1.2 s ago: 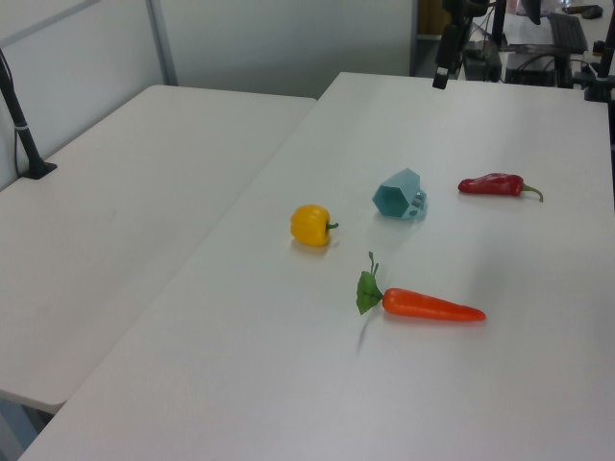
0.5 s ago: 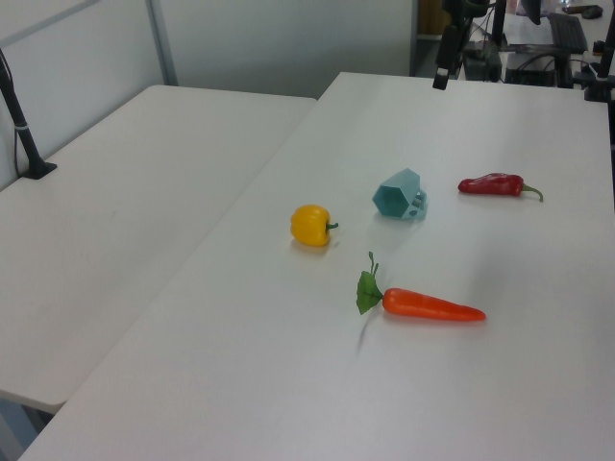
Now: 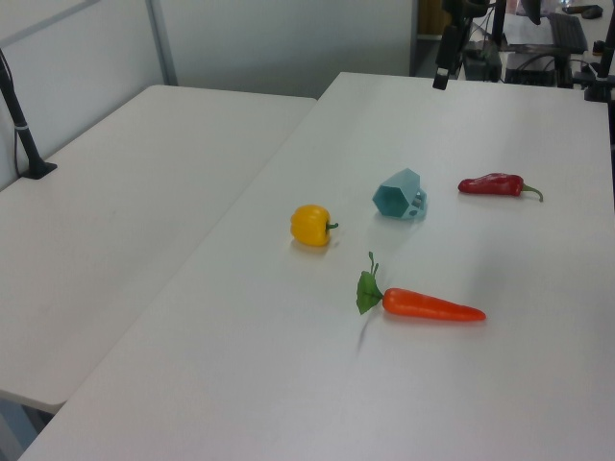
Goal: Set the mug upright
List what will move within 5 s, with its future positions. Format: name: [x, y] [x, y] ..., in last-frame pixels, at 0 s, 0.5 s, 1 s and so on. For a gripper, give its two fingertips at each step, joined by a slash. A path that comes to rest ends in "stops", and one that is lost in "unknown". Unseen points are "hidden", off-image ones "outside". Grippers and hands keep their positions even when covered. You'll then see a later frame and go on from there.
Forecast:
light teal faceted mug: [400, 195] [400, 195] [400, 195] [400, 195] [400, 195] [400, 195] [403, 192] [410, 184] [424, 174] [437, 164] [444, 156]
black robot gripper: [438, 87]/[448, 76] [433, 101]/[438, 89] [414, 138]/[409, 125] [396, 177]/[387, 170] [386, 202]/[377, 196] [388, 207]/[382, 198] [396, 200]/[397, 192] [404, 187]/[404, 180] [418, 170]/[417, 164] [434, 151]/[431, 147] [443, 139]/[438, 136]

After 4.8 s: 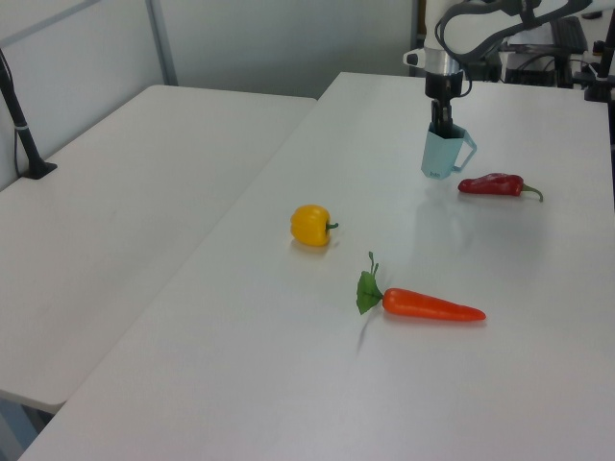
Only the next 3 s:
light teal faceted mug: [445, 152] [442, 163] stops
black robot gripper: [444, 134]/[439, 132] [441, 145]/[435, 141] [437, 148]/[429, 143] [427, 122]/[424, 113] [427, 79]/[438, 68] [448, 60]/[466, 52] [461, 59]/[477, 51]

